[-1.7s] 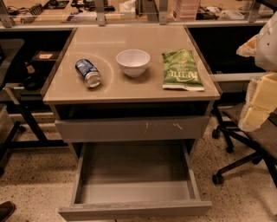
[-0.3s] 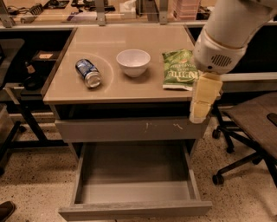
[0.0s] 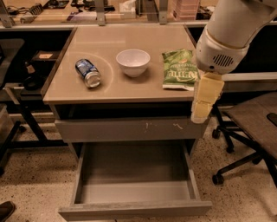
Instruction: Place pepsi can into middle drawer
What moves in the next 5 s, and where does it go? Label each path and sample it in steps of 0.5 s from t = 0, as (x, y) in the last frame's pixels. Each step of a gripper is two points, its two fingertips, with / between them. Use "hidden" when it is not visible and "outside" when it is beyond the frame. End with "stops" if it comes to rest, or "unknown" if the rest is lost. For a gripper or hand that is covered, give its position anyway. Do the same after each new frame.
gripper with yellow fingers: (198, 121)/(194, 59) (176, 118)/(177, 57) (164, 114)/(167, 54) (155, 108)/(161, 50) (144, 101)/(153, 45) (135, 95)/(146, 40) (117, 93)/(130, 40) (97, 90)/(112, 41) (88, 88)/(103, 42) (80, 86)/(95, 42) (75, 84)/(92, 44)

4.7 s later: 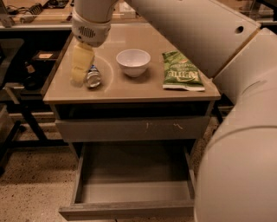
gripper with yellow fingers: (77, 85)/(93, 42) (74, 83)/(92, 45) (71, 81)/(91, 47) (70, 80)/(91, 50) (72, 81)/(96, 53) (74, 81)/(98, 55) (75, 80)/(100, 57) (72, 82)/(99, 60) (73, 84)/(97, 66) (76, 83)/(96, 68) (78, 82)/(95, 69)

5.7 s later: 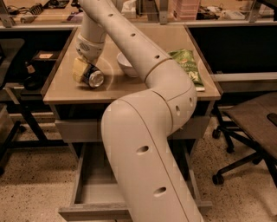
blue pepsi can: (90, 74) (91, 74) (92, 75) (91, 84) (91, 94) (92, 104) (93, 114) (94, 117) (95, 128) (100, 151) (105, 161)
gripper with yellow fingers: (78, 82)/(95, 69) (79, 81)/(95, 69) (80, 80)/(95, 69) (79, 90)/(93, 78) (78, 100)/(93, 88) (78, 110)/(94, 98) (78, 120)/(95, 108) (80, 123)/(96, 111) (80, 134)/(97, 122) (85, 155)/(103, 145) (90, 165)/(108, 155)

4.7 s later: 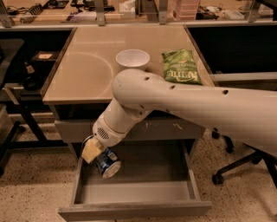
blue pepsi can: (102, 157) (106, 163) (114, 171) (118, 172) (122, 176) (125, 179) (129, 181) (129, 181) (127, 183) (123, 185) (122, 186)
gripper with yellow fingers: (86, 161)/(105, 151) (91, 167)/(109, 157) (100, 174)/(118, 165) (105, 175)/(122, 167) (109, 178)/(126, 170) (113, 180)/(130, 174) (118, 181)/(133, 176) (119, 182)/(134, 176) (117, 183)/(132, 178) (114, 184)/(129, 180) (113, 185)/(127, 181)

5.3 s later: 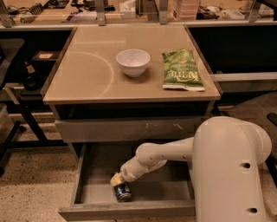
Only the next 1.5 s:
gripper with yellow fingers: (113, 186)/(126, 182) (113, 186)/(126, 182) (110, 187)/(128, 181) (107, 188)/(129, 180)

